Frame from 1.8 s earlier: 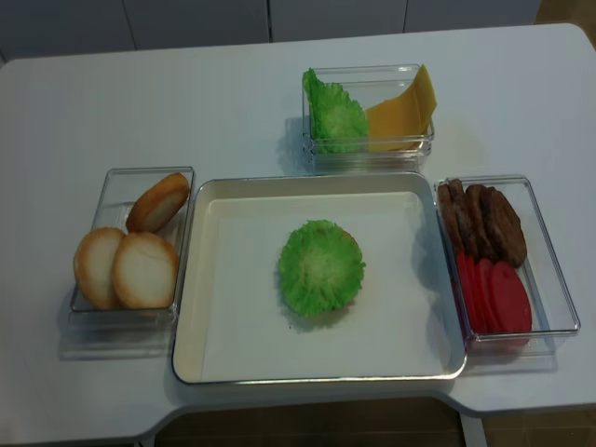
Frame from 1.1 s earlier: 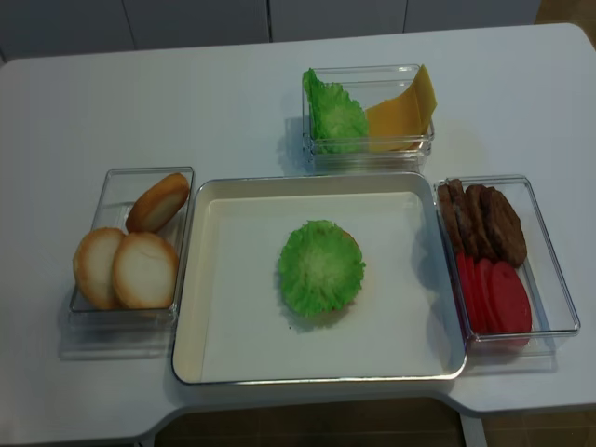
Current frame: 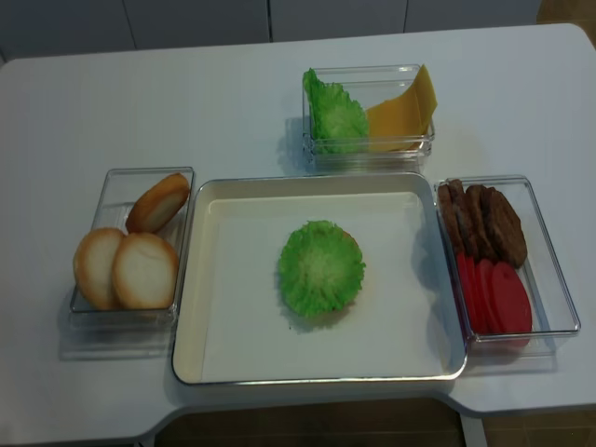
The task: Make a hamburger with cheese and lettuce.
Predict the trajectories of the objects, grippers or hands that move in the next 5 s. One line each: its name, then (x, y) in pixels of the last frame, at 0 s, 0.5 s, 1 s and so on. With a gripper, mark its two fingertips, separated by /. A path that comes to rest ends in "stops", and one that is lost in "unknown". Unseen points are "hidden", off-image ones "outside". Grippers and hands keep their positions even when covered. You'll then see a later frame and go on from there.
black robot gripper: outside outside outside outside (545, 233)/(565, 236) (480, 258)/(500, 262) (457, 276)/(476, 275) (451, 276)/(470, 274) (451, 278)/(469, 275) (451, 279)/(469, 276) (461, 279)/(472, 276)

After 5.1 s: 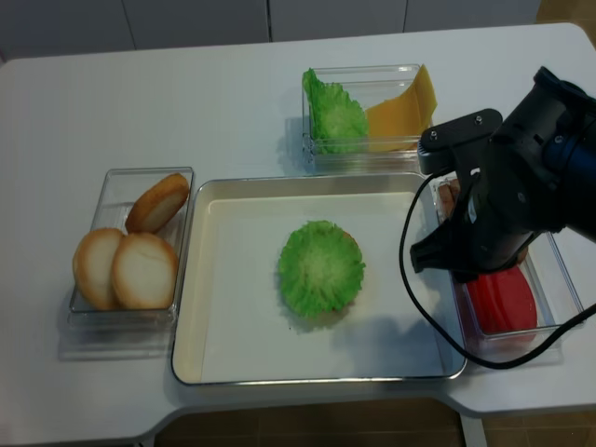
red tomato slice: (473, 292) (476, 292) (477, 290) (479, 280) (481, 261) (483, 242) (456, 220) (396, 221) (370, 222) (354, 228) (354, 227)
black robot gripper: (464, 278)/(473, 276) (467, 278)/(477, 275) (470, 274)/(479, 272) (472, 259)/(484, 256) (475, 233)/(488, 232) (477, 208)/(492, 207) (452, 191)/(467, 190) (390, 203)/(402, 199) (360, 210)/(370, 206) (345, 220)/(354, 215) (345, 220)/(354, 215)

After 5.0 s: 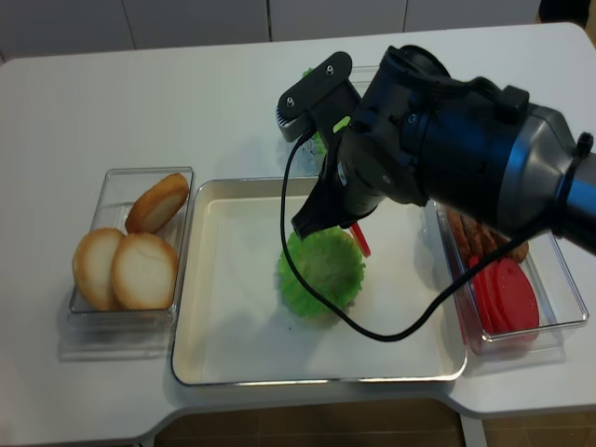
red tomato slice: (354, 227) (354, 232) (351, 236) (346, 239) (352, 232) (347, 235) (344, 240) (327, 266) stops
black robot gripper: (345, 220)/(354, 215) (345, 224)/(354, 220) (342, 229)/(351, 224) (336, 232)/(346, 227) (342, 225)/(351, 221) (336, 231)/(347, 225) (328, 242)/(351, 227) (323, 249)/(353, 230) (338, 259)/(368, 239) (409, 233)/(439, 216) (515, 182)/(547, 173)

